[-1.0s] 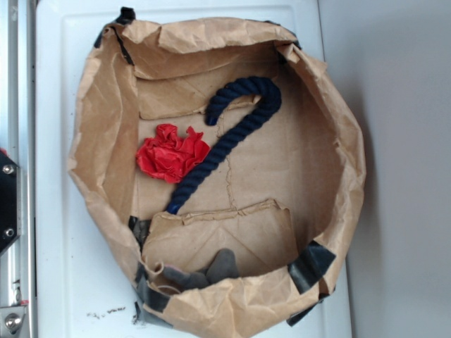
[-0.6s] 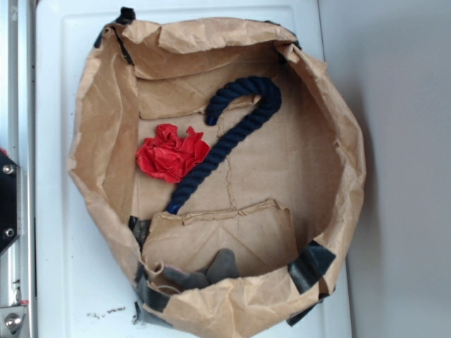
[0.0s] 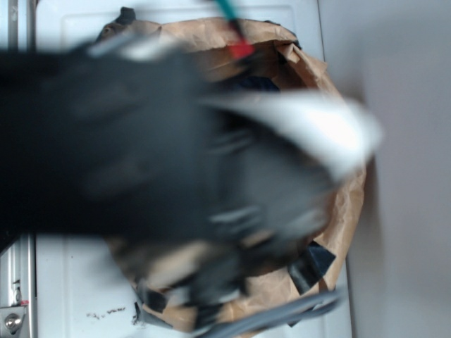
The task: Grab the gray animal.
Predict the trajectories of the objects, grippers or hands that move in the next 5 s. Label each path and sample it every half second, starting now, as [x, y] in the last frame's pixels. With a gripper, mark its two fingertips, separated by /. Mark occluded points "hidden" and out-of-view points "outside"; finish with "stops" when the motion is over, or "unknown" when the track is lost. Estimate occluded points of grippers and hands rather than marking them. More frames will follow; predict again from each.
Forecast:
gray plush animal: hidden [209, 277] [209, 277] [209, 277] [209, 277] [209, 277] [209, 283] [210, 280] [211, 276] [208, 253] [213, 270]
black robot gripper: [220, 271]/[233, 190] [276, 249]/[253, 158] [247, 240]/[222, 165] [232, 254]/[212, 177] [225, 252]/[208, 180] [221, 276]/[213, 215] [214, 293]/[214, 239] [219, 286]/[217, 249] [221, 278]/[218, 255] [217, 261]/[211, 236] [219, 211]/[214, 192]

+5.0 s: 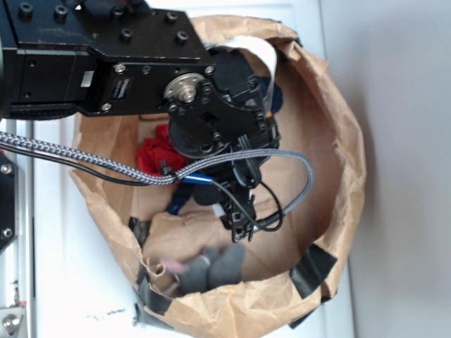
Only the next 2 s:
gray plush animal: [213, 270] [223, 261] [223, 261] [225, 259] [221, 252]
black robot gripper: [219, 211]/[214, 192] [218, 220]/[213, 187] [229, 287]/[227, 225] [227, 278]/[232, 242] [223, 270]/[224, 239]

